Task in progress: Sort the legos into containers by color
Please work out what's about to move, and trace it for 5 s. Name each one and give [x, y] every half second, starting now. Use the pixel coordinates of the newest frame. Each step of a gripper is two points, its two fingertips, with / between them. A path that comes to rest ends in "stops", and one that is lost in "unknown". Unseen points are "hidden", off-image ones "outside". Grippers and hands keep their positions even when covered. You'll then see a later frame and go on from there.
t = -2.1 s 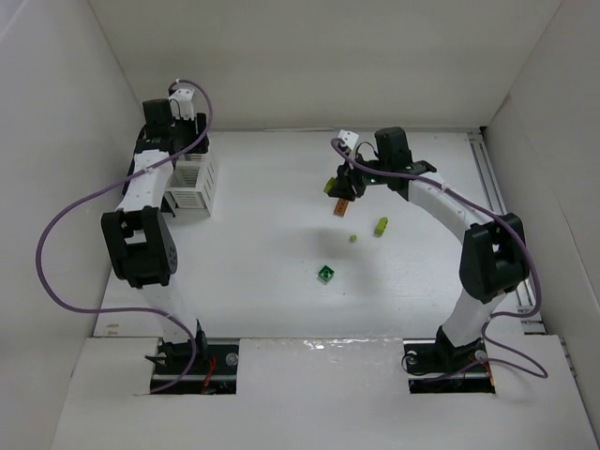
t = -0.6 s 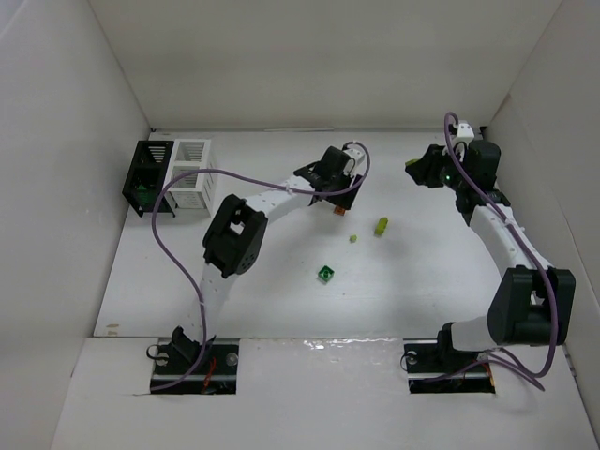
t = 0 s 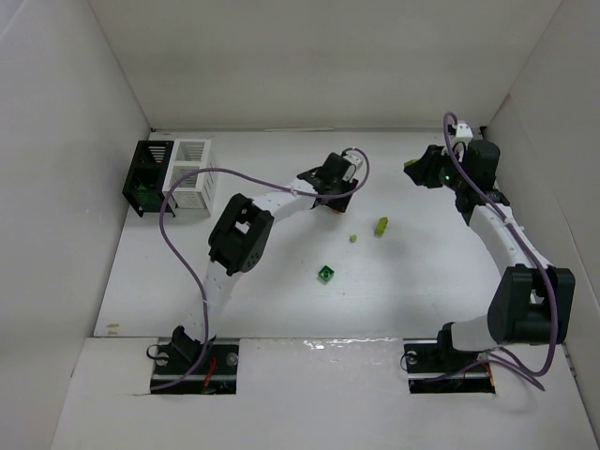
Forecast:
orange flat lego plate: [341, 205] hidden hidden hidden [192, 157] hidden hidden hidden hidden hidden hidden
wide lime lego brick: [411, 166] [371, 158] [335, 151] [328, 153] [328, 153] [330, 156] [353, 161] [388, 162] [396, 164] [400, 165] [402, 164]
robot's left gripper: [335, 202]/[345, 207] [304, 172]/[312, 175] [180, 116]/[190, 115] [177, 141]/[186, 140] [177, 140]/[196, 138] [220, 150]/[230, 158] [283, 210]/[283, 227] [323, 235]/[319, 259] [334, 252]/[324, 272] [333, 260]/[322, 279] [332, 262]/[325, 273]
robot's right gripper: [406, 168]/[414, 167] [369, 164]/[377, 162] [329, 156]/[336, 152] [323, 159]/[330, 155] [324, 158]/[331, 154] [325, 161]/[332, 156] [338, 168]/[346, 164] [388, 163]/[396, 162] [391, 167]/[400, 166] [394, 168]/[403, 167] [397, 167]/[406, 166]

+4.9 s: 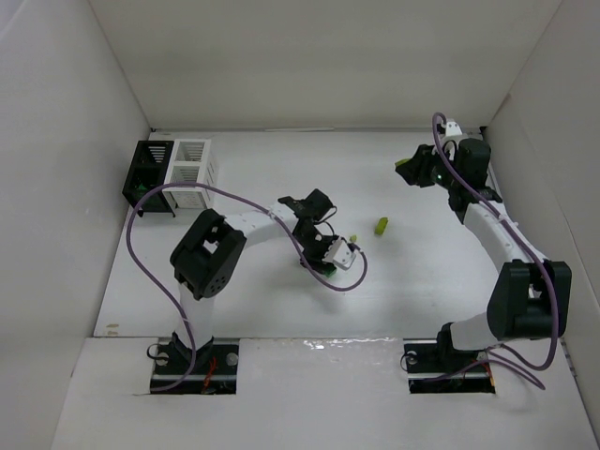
dark green square lego: [328, 271] [320, 255] [264, 209] [180, 173] [152, 176] [144, 184] hidden hidden hidden [152, 187] [152, 187]
wide lime lego brick: [402, 164] [395, 163] [370, 155] [345, 146] [338, 147] [335, 148] [329, 155] [308, 173] [302, 180] [301, 171] [293, 169]
robot's left gripper: [332, 262]/[325, 273] [332, 262]/[327, 271] [263, 186]/[269, 196] [153, 174]/[164, 174] [142, 175]/[153, 174] [135, 174]/[152, 173] [168, 131]/[202, 139] [229, 146]/[254, 157] [272, 157]/[289, 169] [282, 168]/[294, 176] [284, 170]/[296, 178]
robot's right gripper: [397, 167]/[406, 166] [395, 168]/[404, 167] [362, 158]/[370, 156] [339, 149]/[346, 146] [332, 152]/[339, 149] [330, 153]/[337, 149] [325, 162]/[330, 157] [305, 181]/[309, 172] [300, 187]/[304, 176] [297, 177]/[301, 167] [287, 184]/[291, 172]

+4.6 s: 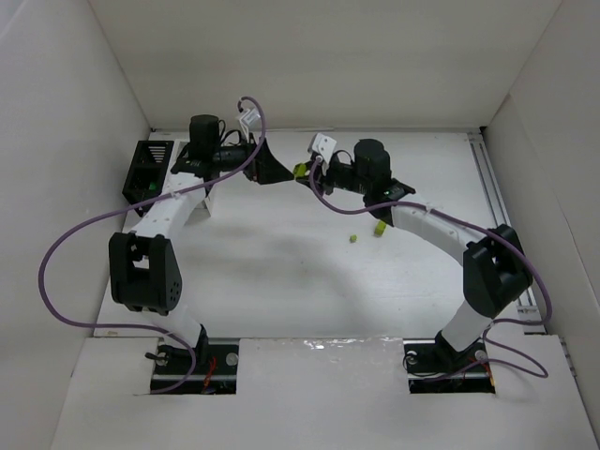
wide lime lego brick: [300, 171] [291, 168] [282, 166] [242, 157] [208, 158] hidden [184, 182] hidden hidden hidden hidden
robot's left gripper: [282, 168]/[294, 176] [285, 171]/[295, 177] [290, 173]/[294, 176] [235, 156]/[243, 157] [190, 167]/[201, 167] [176, 168]/[187, 168] [170, 156]/[194, 156] [175, 139]/[201, 142] [323, 181]/[340, 195] [380, 214]/[397, 225] [374, 220]/[392, 231]
robot's right gripper: [295, 178]/[300, 167] [286, 183]/[290, 172] [287, 182]/[291, 171] [326, 181]/[334, 167] [361, 182]/[375, 174] [372, 185]/[388, 179] [381, 191]/[398, 193] [378, 205]/[395, 208] [417, 189]/[434, 198] [442, 178]/[459, 190] [441, 177]/[457, 190]

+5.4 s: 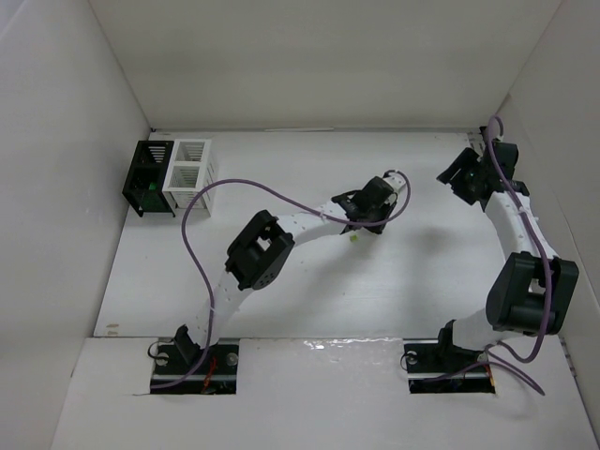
robot's left gripper: [378, 224]/[383, 227] [329, 195]/[335, 197] [190, 134]/[198, 133] [180, 169]/[187, 167] [179, 168]/[190, 165] [171, 150]/[192, 146] [167, 126]/[190, 120] [167, 125]/[190, 119] [167, 125]/[190, 119] [165, 122]/[188, 115] [177, 138]/[200, 132]
robot's right gripper: [439, 177]/[454, 190] [414, 183]/[428, 188] [355, 193]/[360, 188] [346, 201]/[349, 196] [351, 215]/[353, 208] [366, 226]/[365, 217] [361, 245]/[359, 239] [356, 246]/[352, 234] [353, 244]/[350, 233] [353, 245]/[349, 234] [352, 240]/[351, 237]

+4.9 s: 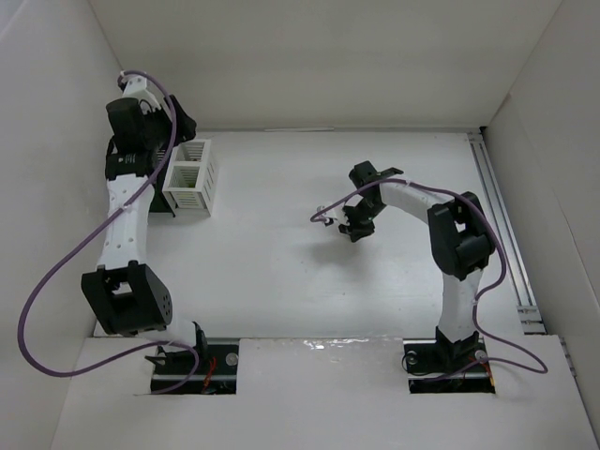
tiny lime lego: hidden hidden [305, 164] [293, 166] [288, 167] [283, 168] [283, 169] [283, 169] [283, 168] [282, 167] hidden
robot's left gripper: [170, 128]/[194, 122] [212, 150]/[226, 150] [259, 160]/[265, 162] [275, 163]/[274, 165] [280, 165]/[279, 167] [280, 164]/[279, 166] [282, 163]/[280, 166] [282, 164]/[281, 166] [282, 165]/[281, 165] [280, 164]/[279, 164] [285, 166]/[283, 167]
robot's right gripper: [352, 241]/[351, 238] [331, 201]/[331, 198] [301, 167]/[301, 163] [290, 169]/[290, 165] [282, 170]/[282, 166] [280, 170]/[280, 166] stops

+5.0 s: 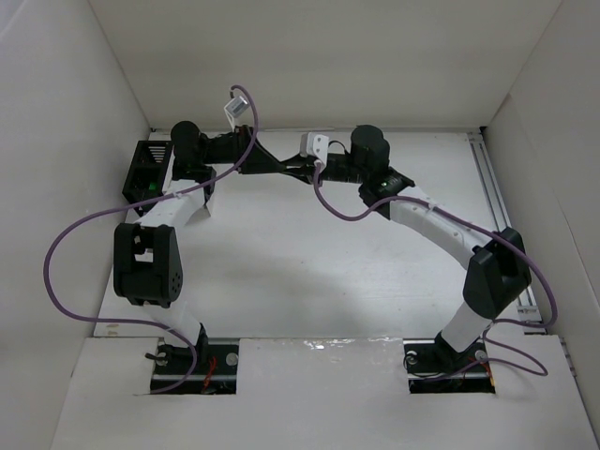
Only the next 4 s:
tiny lime lego: hidden hidden [284, 168] [264, 171] [219, 165] [186, 174] hidden hidden hidden
robot's left gripper: [285, 166]/[283, 167] [283, 166]/[282, 166] [283, 165]/[283, 165] [262, 166]/[262, 167] [214, 161]/[218, 162] [181, 170]/[187, 170] [174, 165]/[184, 164] [189, 153]/[204, 153] [241, 160]/[268, 170]
robot's right gripper: [277, 169]/[278, 165] [277, 169]/[278, 165] [276, 182]/[280, 156] [301, 173]/[312, 145] [308, 172]/[320, 145] [309, 175]/[320, 148] [309, 178]/[321, 150] [324, 164]/[340, 142] [369, 160]/[390, 151]

